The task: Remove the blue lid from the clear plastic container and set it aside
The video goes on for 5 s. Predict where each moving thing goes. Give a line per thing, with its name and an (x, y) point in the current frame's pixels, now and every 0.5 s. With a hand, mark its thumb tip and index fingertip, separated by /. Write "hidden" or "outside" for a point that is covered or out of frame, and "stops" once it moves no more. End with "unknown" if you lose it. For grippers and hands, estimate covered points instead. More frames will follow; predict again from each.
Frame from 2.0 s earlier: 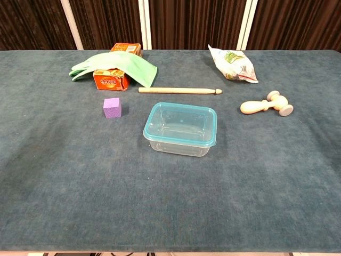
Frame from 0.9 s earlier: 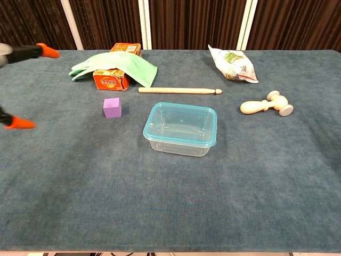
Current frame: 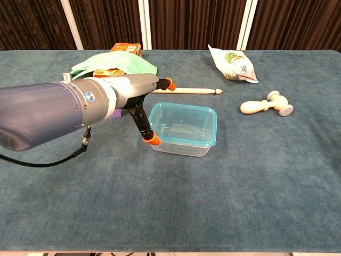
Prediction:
blue plastic lid: (181, 124) (184, 123) (192, 127) (184, 126) (187, 126) (190, 127) (197, 130) (204, 134) (205, 134) (205, 132) (207, 131)
clear plastic container: (181, 130) (183, 129) (191, 133) (184, 133) (187, 132) (189, 134) (196, 136) (202, 141) (205, 141) (205, 138) (206, 137)
left robot hand: (159, 143)/(173, 89) (174, 148)/(185, 97) (184, 153)/(196, 100) (169, 151)/(194, 102) (171, 150)/(199, 101) (174, 152)/(201, 103) (182, 156)/(207, 106) (189, 161)/(212, 109) (192, 162)/(214, 110) (192, 159)/(213, 108) (195, 158)/(214, 107)
right robot hand: outside outside outside outside outside (293, 155)/(287, 83) (266, 155)/(263, 84) (250, 159)/(249, 89) (244, 166)/(243, 95) (238, 156)/(241, 87) (232, 156)/(237, 88)

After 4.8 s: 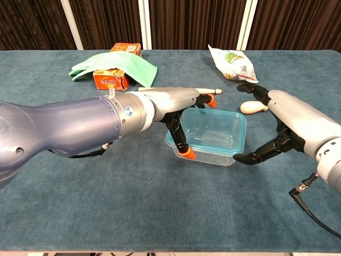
blue plastic lid: (207, 131) (207, 131) (207, 129) (206, 127) (206, 130) (205, 129) (204, 127) (204, 125) stops
left robot hand: (194, 158)/(214, 107) (195, 158)/(214, 107) (195, 157)/(214, 106) (195, 156)/(213, 105) (193, 158)/(212, 108) (192, 159)/(211, 108) (189, 159)/(208, 108) (188, 156)/(208, 106) (187, 154)/(208, 104) (184, 155)/(207, 105) (180, 156)/(206, 107)
right robot hand: (234, 156)/(238, 88) (230, 155)/(235, 87) (232, 157)/(238, 89) (233, 158)/(239, 90) (230, 154)/(237, 85) (226, 151)/(234, 83) (225, 145)/(236, 78) (226, 141)/(239, 75) (227, 140)/(241, 75) (227, 137)/(242, 73) (226, 130)/(242, 66)

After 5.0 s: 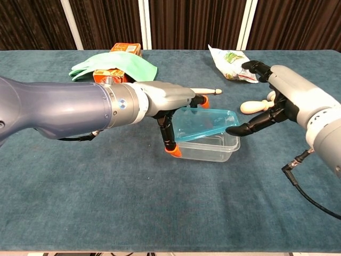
blue plastic lid: (202, 124) (206, 118) (208, 117) (209, 116) (210, 112) (211, 111) (211, 110) (211, 110) (211, 109) (211, 105) (212, 102)
clear plastic container: (203, 135) (206, 130) (208, 128) (209, 126) (210, 122) stops
left robot hand: (180, 156)/(206, 107) (183, 149)/(208, 100) (184, 152)/(212, 97) (185, 152)/(214, 96) (186, 149)/(214, 92) (188, 149)/(214, 91) (185, 146)/(213, 89) (183, 146)/(211, 89) (184, 145)/(210, 89) (187, 144)/(211, 87) (190, 140)/(213, 84)
right robot hand: (226, 130)/(242, 66) (231, 137)/(243, 71) (230, 135)/(238, 73) (227, 136)/(233, 82) (224, 133)/(228, 95) (222, 133)/(226, 108) (224, 132)/(228, 109) (225, 132)/(230, 110) (225, 128)/(229, 107) (224, 124)/(228, 103) (224, 122)/(230, 104)

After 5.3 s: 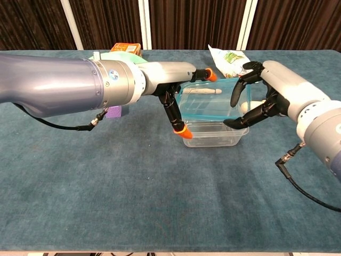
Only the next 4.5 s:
blue plastic lid: (214, 100) (215, 98) (218, 91) (221, 85) (224, 80) (240, 72) (271, 71) (306, 86) (315, 124) (312, 143)
left robot hand: (191, 138)/(215, 81) (190, 134)/(215, 79) (191, 122)/(214, 67) (191, 113)/(212, 59) (189, 107)/(210, 53) (188, 97)/(207, 41) (172, 89)/(193, 31) (143, 82)/(168, 20) (121, 82)/(148, 18) (93, 93)/(121, 25)
right robot hand: (224, 122)/(233, 106) (226, 120)/(235, 103) (231, 114)/(238, 101) (235, 109)/(240, 101) (239, 104)/(243, 97) (254, 97)/(259, 90) (285, 95)/(290, 88) outside outside outside

